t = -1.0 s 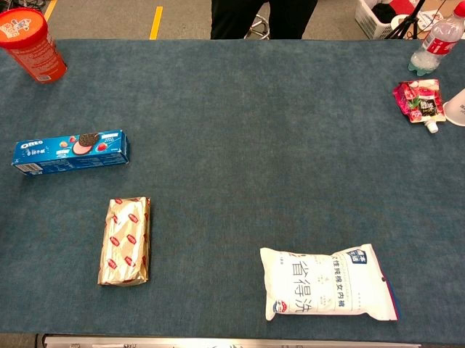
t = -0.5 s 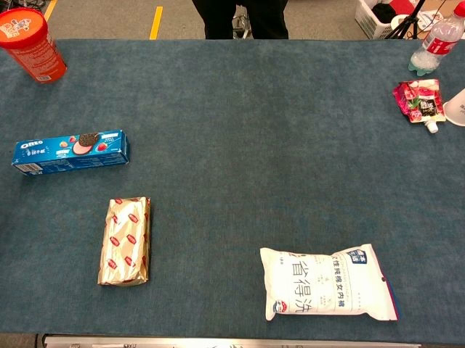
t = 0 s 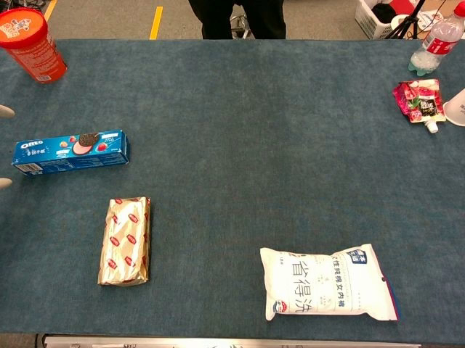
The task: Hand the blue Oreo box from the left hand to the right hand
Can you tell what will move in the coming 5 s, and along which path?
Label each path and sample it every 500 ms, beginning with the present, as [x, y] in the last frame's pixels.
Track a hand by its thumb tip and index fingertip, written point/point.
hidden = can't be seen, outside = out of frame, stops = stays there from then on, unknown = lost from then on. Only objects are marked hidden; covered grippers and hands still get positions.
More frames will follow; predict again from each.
blue Oreo box: [71, 152] [71, 152] [71, 152] [71, 152] [71, 152] [71, 152] [71, 152] [71, 152] [71, 152] [74, 151] [81, 138]
left robot hand: [11, 182]/[14, 114] [39, 182]/[45, 117] [46, 180]/[54, 120] [44, 183]/[52, 128] [44, 178]/[49, 125] [42, 176]/[46, 131] [40, 175]/[43, 133] [37, 170]/[37, 136] [37, 173]/[38, 139] [44, 170]/[36, 141] [52, 161]/[41, 130]

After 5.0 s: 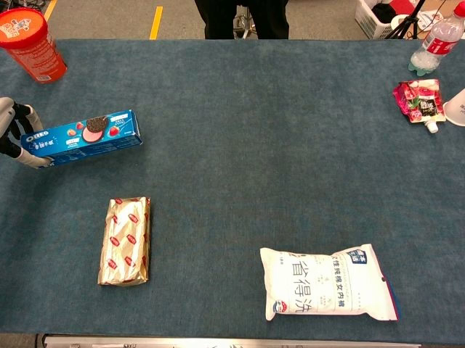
blue Oreo box: [81, 138] [114, 133] [161, 133] [190, 131] [209, 131] [227, 135] [235, 138] [240, 139] [245, 140] [247, 140] [249, 135]
left robot hand: [52, 161]/[41, 130] [79, 156]/[72, 122] [122, 153]/[118, 117] [150, 150]/[147, 115] [168, 151]/[165, 116] [185, 154]/[183, 118] [192, 157]/[190, 121] [197, 159]/[194, 123] [201, 162]/[198, 125] [201, 164]/[200, 126] [197, 164]/[200, 124]
right robot hand: outside outside [408, 134]/[403, 69] [356, 145]/[347, 77] [326, 156]/[315, 83] [303, 161]/[293, 84] [292, 167]/[284, 89] [284, 166]/[280, 97] [281, 160]/[283, 108] [283, 156]/[290, 114] [285, 150]/[293, 108]

